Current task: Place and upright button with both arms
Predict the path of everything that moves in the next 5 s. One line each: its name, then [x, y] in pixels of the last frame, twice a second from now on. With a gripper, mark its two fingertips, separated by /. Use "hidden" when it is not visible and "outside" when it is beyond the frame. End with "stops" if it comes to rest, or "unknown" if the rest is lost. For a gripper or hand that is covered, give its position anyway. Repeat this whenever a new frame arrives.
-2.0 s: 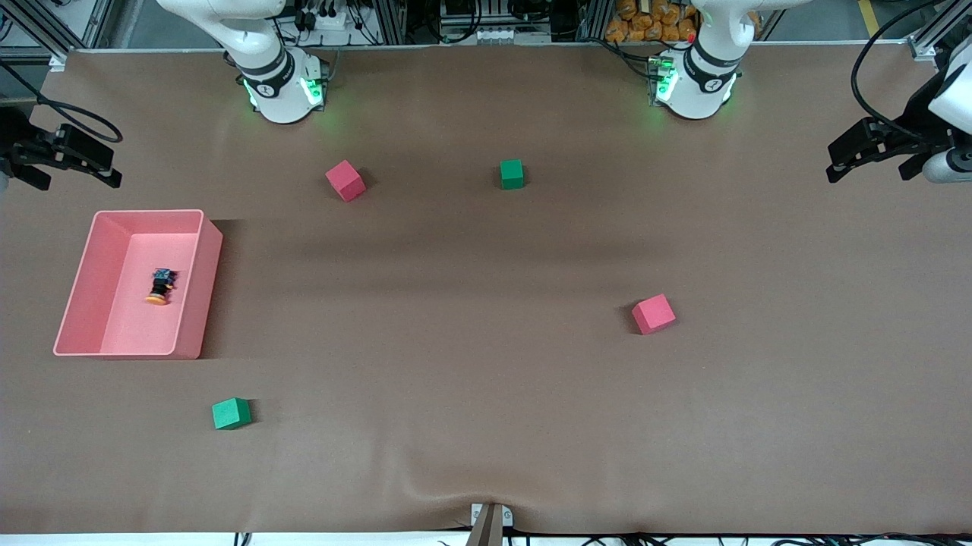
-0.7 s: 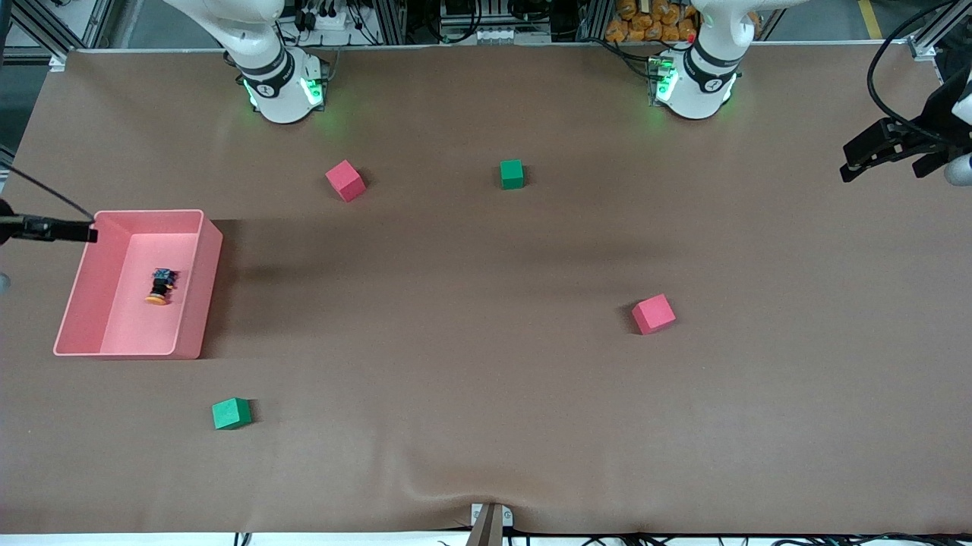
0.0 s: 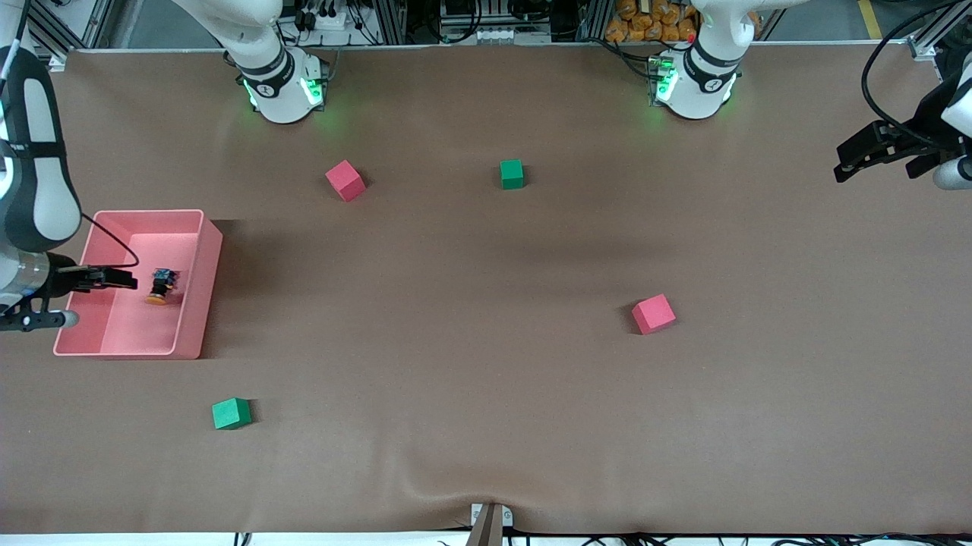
orange-capped push button: [161, 285] [161, 285] [161, 285] [161, 285] [159, 285] [148, 286] [141, 289] [179, 293] [301, 293] [439, 290] [497, 287]
robot's right gripper: [88, 287]/[132, 284] [114, 286]/[153, 282] [133, 292]/[170, 289] [145, 291]/[173, 288] [154, 291]/[167, 290] [145, 292]/[158, 291] [128, 294]/[141, 293] [154, 296]/[168, 295] [296, 298]/[311, 299] [452, 298]/[468, 296] [504, 289]/[518, 286]

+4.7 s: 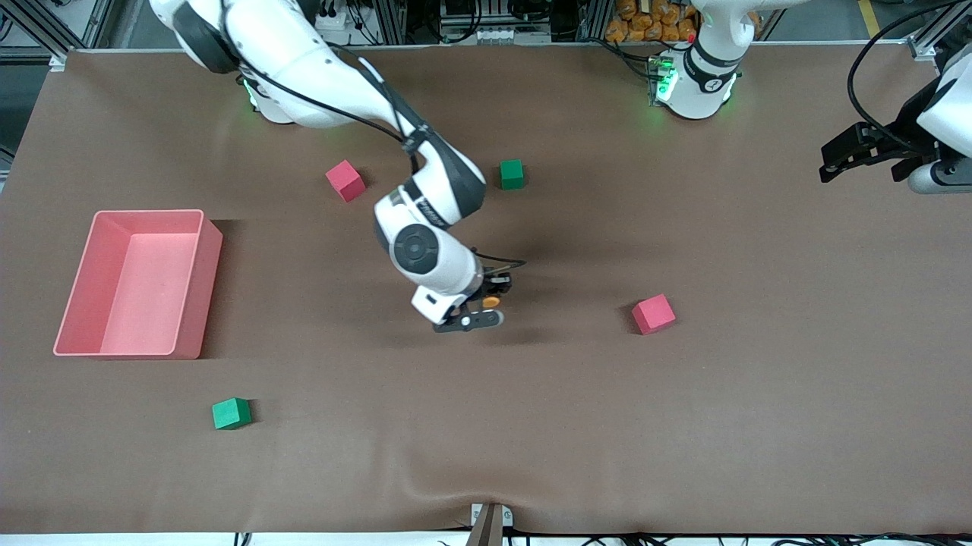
orange-capped push button: [492, 288] [500, 286] [508, 284] [515, 282] [515, 282] [515, 282] hidden hidden hidden hidden hidden
robot's left gripper: [825, 177]/[892, 175] [812, 173]/[878, 174] [745, 185]/[803, 190] [681, 199]/[731, 206] [603, 222]/[650, 226] [534, 252]/[577, 251] [499, 258]/[540, 254] [495, 270]/[535, 264] [495, 272]/[533, 267] stops
robot's right gripper: [482, 295]/[496, 293] [511, 286]/[524, 284] [505, 291]/[530, 287] [487, 306]/[528, 300] [332, 339]/[376, 348] [166, 295]/[212, 315] [104, 229]/[156, 249] [103, 191]/[154, 206] [75, 201]/[133, 209] [61, 205]/[126, 201] [54, 195]/[121, 192]

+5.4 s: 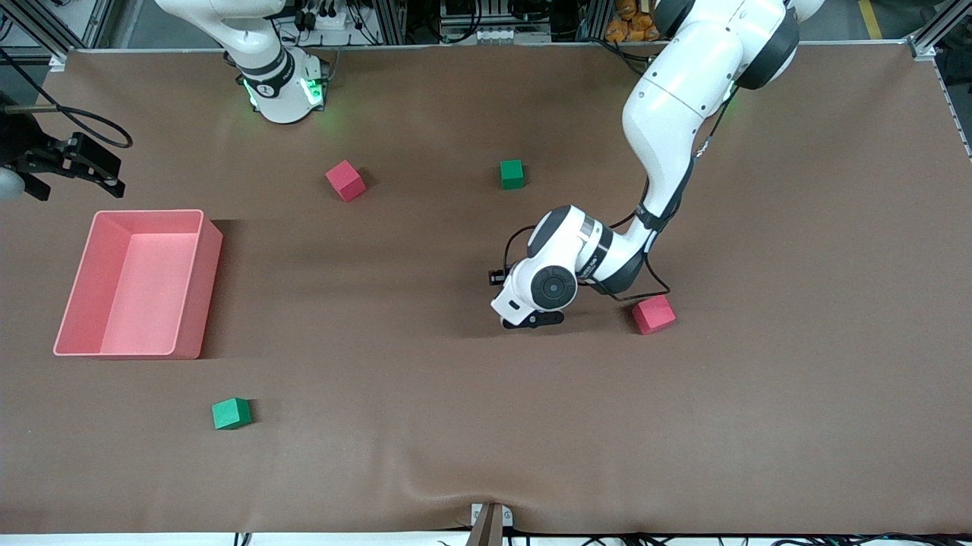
orange-capped push button: hidden hidden hidden hidden [451, 294] [428, 282] [428, 286] [435, 297] [442, 304] stops
robot's left gripper: [499, 275]/[531, 272] [507, 275]/[523, 273] [498, 281]/[515, 279] [470, 286]/[488, 283] [438, 289]/[456, 285] [420, 284]/[438, 283] [419, 293]/[437, 293] [430, 310]/[448, 311] [437, 314]/[455, 315] [438, 311]/[455, 312] [432, 307]/[462, 308]

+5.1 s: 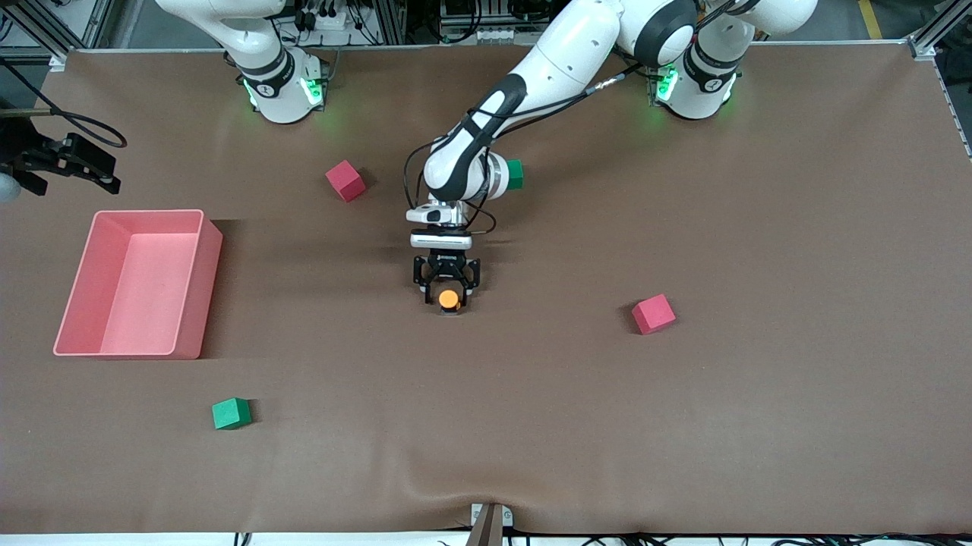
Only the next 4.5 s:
robot's left gripper: [429, 303]/[462, 305] [409, 273]/[447, 274] [401, 253]/[439, 251] [387, 232]/[429, 226] [441, 222]/[490, 208] [566, 189]/[628, 179] [698, 195]/[765, 192] [799, 216]/[863, 211] [821, 197]/[885, 194] [809, 166]/[873, 163]

